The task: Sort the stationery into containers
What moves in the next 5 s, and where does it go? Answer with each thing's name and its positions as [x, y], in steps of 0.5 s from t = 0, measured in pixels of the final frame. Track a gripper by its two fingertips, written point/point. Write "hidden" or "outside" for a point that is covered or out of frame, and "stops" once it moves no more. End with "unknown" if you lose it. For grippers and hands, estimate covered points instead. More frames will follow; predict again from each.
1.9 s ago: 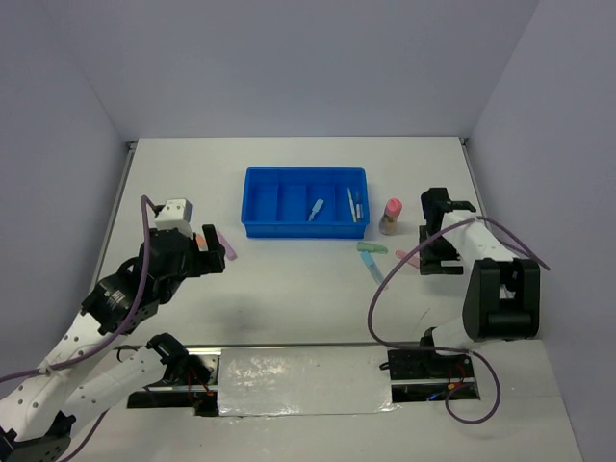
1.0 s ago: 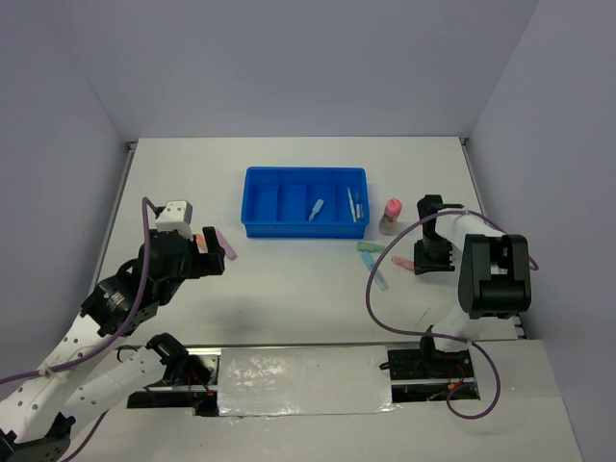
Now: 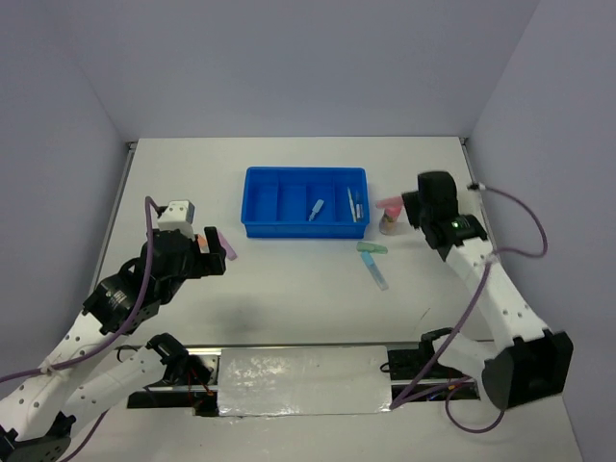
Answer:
pink correction tape: [391, 202] [327, 182] [324, 201] [324, 209] stops
green correction tape: [372, 247] [372, 247] [372, 247] [372, 247] [372, 247] [372, 247] [371, 247] [371, 247] [371, 242] [371, 229] [351, 197]
robot's right gripper: [406, 195]/[409, 204] [324, 166]/[332, 166] [313, 185]/[327, 183] [331, 173]/[360, 180] [384, 230]/[391, 254] [384, 235]/[387, 252] [380, 233]/[384, 249] [379, 239]/[382, 252] [380, 246]/[382, 252] [381, 231]/[383, 238] [356, 183]/[360, 189]

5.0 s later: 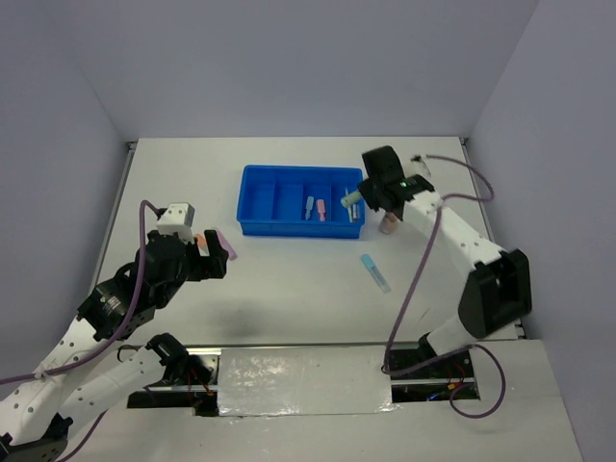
green correction tape: [353, 197] [314, 186] [316, 206] [316, 206] [316, 206] [316, 206] [316, 206] [316, 206] [316, 206] hidden hidden
blue highlighter: [375, 273] [375, 273] [375, 273] [375, 273] [370, 274] [343, 265] [290, 178] [290, 199] stops
robot's left gripper: [191, 251]/[227, 252] [192, 251]/[228, 252] [193, 252]/[229, 252] [191, 251]/[227, 251] [191, 251]/[227, 252] [192, 251]/[228, 252] [189, 251]/[225, 251] [182, 252]/[219, 248] [186, 263]/[215, 250] [191, 259]/[212, 245] [192, 260]/[195, 257]
robot's right gripper: [363, 189]/[366, 195] [313, 174]/[319, 175] [301, 174]/[328, 175] [349, 255]/[377, 249] [356, 269]/[371, 264] [332, 256]/[338, 255] [286, 162]/[292, 164] [277, 176]/[303, 184] [277, 198]/[306, 195] [280, 264]/[307, 252] [285, 265]/[311, 252]

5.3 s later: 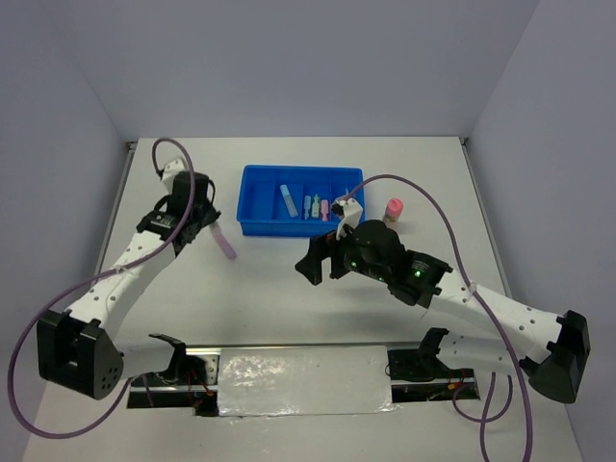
orange highlighter: hidden [279, 181] [293, 198] [296, 203] stops
pink-purple highlighter: [223, 244] [223, 244] [223, 244] [223, 244] [223, 244] [217, 245] [225, 206] [265, 180] [289, 189] [288, 198] [288, 203]
robot's left gripper: [204, 214]/[211, 210] [281, 177]/[288, 176] [252, 172]/[282, 168] [190, 242]/[216, 226] [205, 248]/[226, 233] [211, 250]/[220, 243] [205, 211]/[212, 207] [276, 177]/[283, 176] [280, 188]/[296, 188] [270, 183]/[299, 183] [251, 200]/[280, 206]
robot's right gripper: [296, 265]/[322, 251] [313, 265]/[339, 252] [315, 267]/[342, 254] [309, 270]/[335, 257] [310, 272]/[335, 259] [310, 273]/[335, 259] [315, 268]/[341, 254] [344, 250]/[373, 246] [365, 245]/[394, 247] [378, 237]/[411, 243] [383, 210]/[410, 213]

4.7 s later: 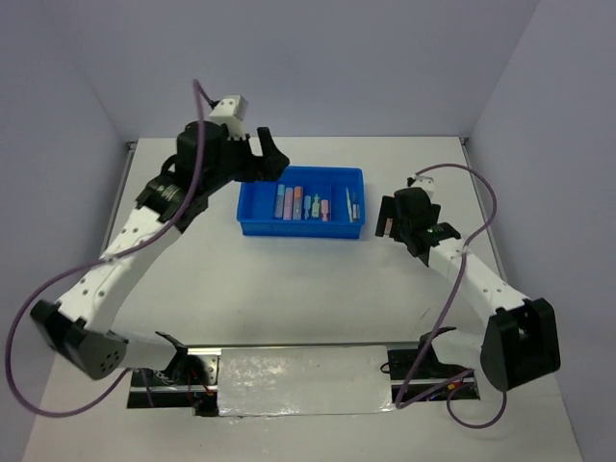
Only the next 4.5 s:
clear tube with pink cap: [391, 217] [392, 216] [393, 213] [360, 223] [342, 220] [298, 193] [248, 173] [251, 187] [254, 192] [256, 197]
robot's left gripper: [257, 159]/[288, 161] [251, 218]/[279, 224] [283, 227]/[309, 239] [338, 207]/[357, 234] [346, 234]/[354, 250] [262, 175]/[281, 180] [237, 171]/[255, 172] [242, 188]/[261, 188] [234, 187]/[263, 185] [165, 196]/[202, 183]
robot's right gripper: [384, 226]/[416, 232] [386, 204]/[400, 205] [398, 195]/[414, 198] [346, 220]/[356, 217] [341, 222]/[349, 217] [370, 206]/[396, 205] [370, 215]/[396, 215] [367, 219]/[392, 218] [366, 221]/[391, 219] [397, 219]/[430, 219]

